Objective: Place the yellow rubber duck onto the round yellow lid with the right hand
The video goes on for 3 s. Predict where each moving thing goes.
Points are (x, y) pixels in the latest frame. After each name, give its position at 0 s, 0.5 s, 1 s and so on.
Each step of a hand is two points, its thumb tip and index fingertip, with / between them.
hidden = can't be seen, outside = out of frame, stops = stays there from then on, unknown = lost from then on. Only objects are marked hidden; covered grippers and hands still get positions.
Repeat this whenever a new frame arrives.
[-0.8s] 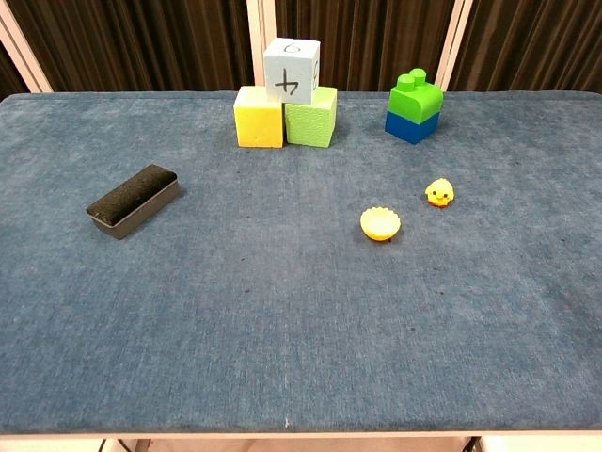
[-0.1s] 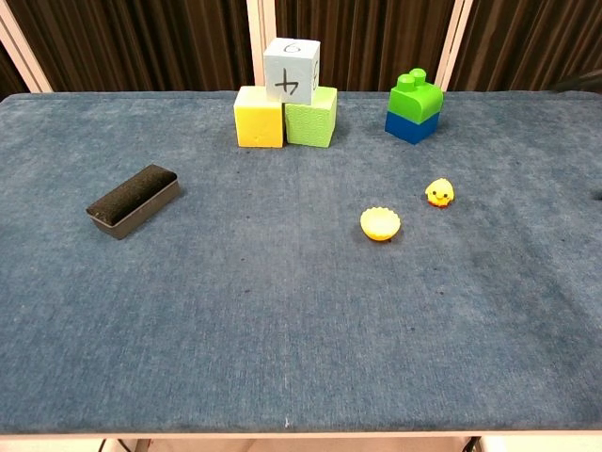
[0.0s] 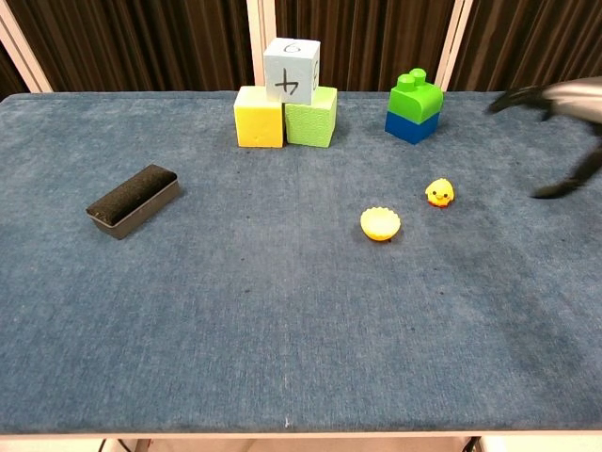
yellow rubber duck: (439, 193) (439, 193) (434, 190) (418, 175) (385, 209) (380, 218) (380, 218)
right robot hand: (534, 195)/(488, 111) (457, 205)/(436, 174) (441, 200)/(428, 177) (427, 187)/(410, 163) (395, 219)/(377, 197) (393, 221)/(357, 188) (500, 149)/(456, 71)

